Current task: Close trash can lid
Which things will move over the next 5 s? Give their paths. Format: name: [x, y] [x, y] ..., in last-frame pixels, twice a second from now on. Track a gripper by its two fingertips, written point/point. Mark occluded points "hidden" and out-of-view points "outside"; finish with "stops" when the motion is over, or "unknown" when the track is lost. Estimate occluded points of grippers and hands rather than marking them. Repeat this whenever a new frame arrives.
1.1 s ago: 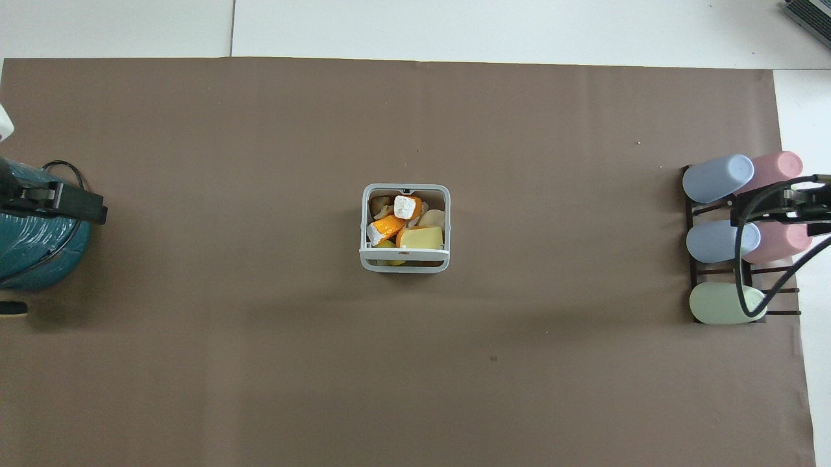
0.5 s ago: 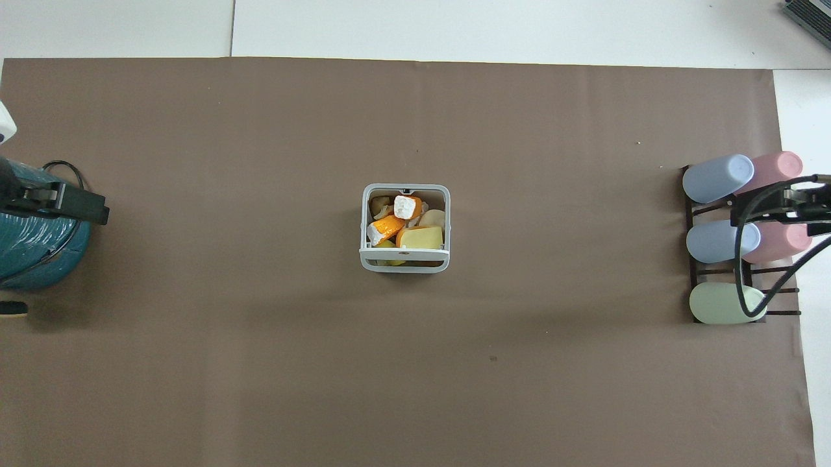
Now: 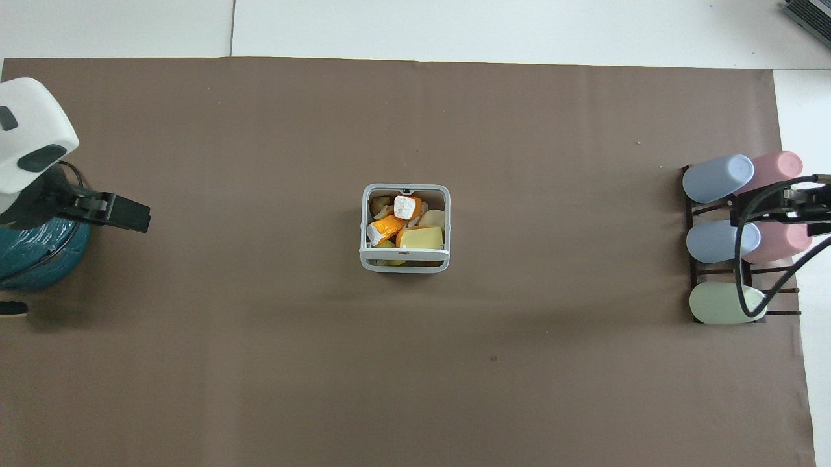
white trash can lid: [405, 257] [405, 257] [405, 257] [405, 257] [405, 248] [405, 233] stops
robot's left gripper: [145, 222]/[73, 210] [251, 243]/[212, 231] [331, 274]/[330, 274] [396, 279]/[396, 279] [407, 243]/[406, 243] [406, 215]/[405, 214] [414, 208]/[414, 208] [415, 209]/[414, 208] [404, 226]/[398, 224] [343, 229]/[307, 225] [262, 218]/[200, 216]

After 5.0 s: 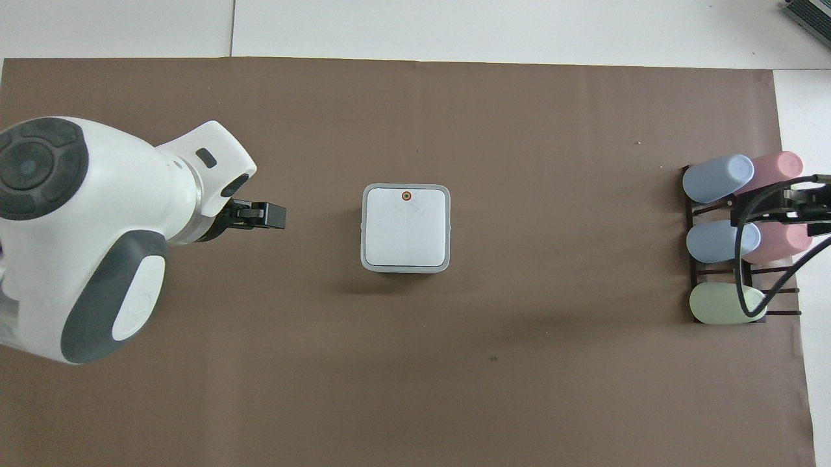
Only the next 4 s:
robot's left gripper: [270, 218]/[209, 215] [180, 215]/[115, 217] [81, 204]/[6, 206] [42, 194]/outside [52, 197]/outside [65, 206]/outside [76, 222]/outside stops

